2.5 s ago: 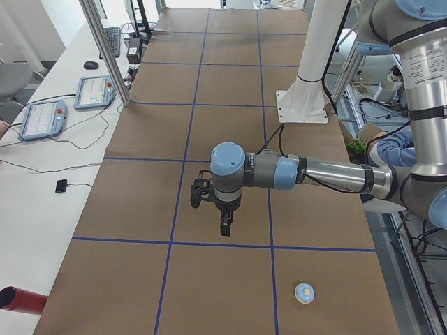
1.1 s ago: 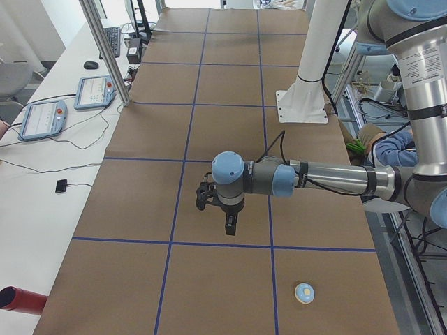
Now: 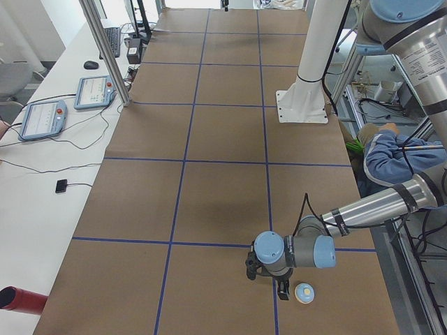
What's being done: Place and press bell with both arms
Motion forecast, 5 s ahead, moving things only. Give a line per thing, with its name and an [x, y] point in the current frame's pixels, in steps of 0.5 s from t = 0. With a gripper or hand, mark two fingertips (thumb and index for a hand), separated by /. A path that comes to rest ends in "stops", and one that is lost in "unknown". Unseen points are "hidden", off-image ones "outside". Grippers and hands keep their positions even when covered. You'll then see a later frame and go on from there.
small blue bell: [305, 293] [305, 293] [305, 293] [305, 293] [305, 293] [305, 293] [305, 293] [305, 294] [305, 294] [305, 295] [271, 245]
human hand: [397, 133]/[390, 124] [396, 132]/[389, 125] [396, 132]/[389, 125] [400, 131]/[394, 124] [407, 129]/[404, 123] [398, 135]/[395, 132] [377, 145]/[373, 148] [369, 149]/[365, 154] [369, 149]/[365, 154] [369, 149]/[365, 154] outside
robot's left gripper: [290, 295]/[289, 269] [296, 302]/[298, 276] [301, 309]/[305, 282] [304, 305]/[305, 279] [303, 305]/[304, 278] [303, 306]/[302, 279] [303, 306]/[302, 279] [305, 307]/[303, 281] [305, 306]/[304, 283] [303, 301]/[302, 282] [277, 259]/[277, 242]

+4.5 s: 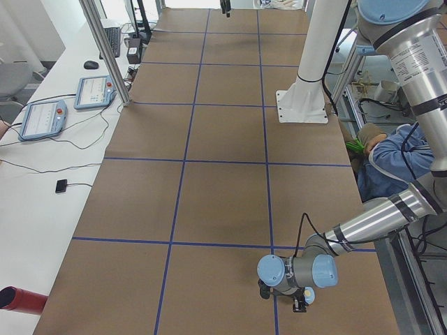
small blue bell: [305, 295] [268, 240] [236, 185] [214, 133] [213, 116] [212, 101] [215, 102] [216, 102] [216, 103] [216, 105] hidden
human hand: [369, 149]/[365, 154] outside outside [400, 132]/[394, 124] stops
robot's left gripper: [302, 299]/[301, 281] [274, 253]/[274, 237] [230, 192]/[231, 179] [213, 141]/[214, 131] [213, 113]/[213, 105] [214, 106]/[213, 99] [217, 105]/[215, 98] [217, 106]/[216, 99] [217, 107]/[216, 100] [214, 104]/[212, 94] [209, 99]/[208, 87]
robot's right gripper: [231, 23]/[227, 20] [231, 23]/[227, 20] [230, 23]/[226, 20] [230, 23]/[227, 20] [230, 23]/[227, 20] [230, 24]/[227, 21] [230, 24]/[227, 21] [230, 25]/[227, 21] [230, 26]/[226, 23] [228, 28]/[225, 25] [223, 37]/[220, 33]

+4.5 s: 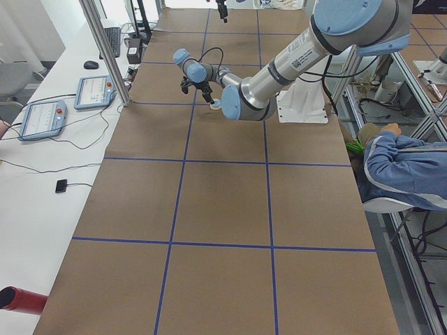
human hand: [400, 132]/[394, 124] [400, 132]/[394, 124] [400, 132]/[394, 124] [400, 132]/[394, 124] [400, 132]/[394, 124] [400, 132]/[394, 124] [400, 132]/[394, 124] [400, 132]/[394, 124] [392, 136]/[386, 132] [370, 149]/[365, 153] [370, 149]/[365, 153]
robot's left gripper: [213, 104]/[212, 93] [209, 100]/[208, 88] [210, 116]/[209, 102] [215, 139]/[214, 123] [215, 146]/[214, 130] [215, 147]/[214, 131] [215, 147]/[214, 131] [216, 147]/[215, 130] [215, 146]/[214, 130] [211, 161]/[213, 143] [205, 193]/[212, 173]
robot's right gripper: [228, 29]/[225, 26] [222, 39]/[220, 35] [218, 57]/[217, 51] [216, 83]/[217, 76] [212, 103]/[214, 98] [214, 102]/[214, 102] [215, 103]/[215, 103] [215, 103]/[215, 103] [213, 86]/[213, 86] [213, 57]/[213, 57] [216, 32]/[216, 30]

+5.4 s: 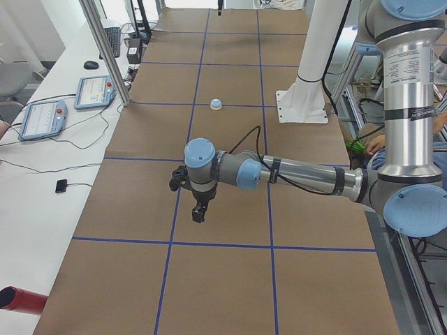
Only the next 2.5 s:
robot's left gripper: [202, 219]/[211, 198] [205, 234]/[214, 212] [210, 234]/[217, 212] [208, 230]/[216, 208] [201, 223]/[210, 200] [200, 212]/[209, 190]

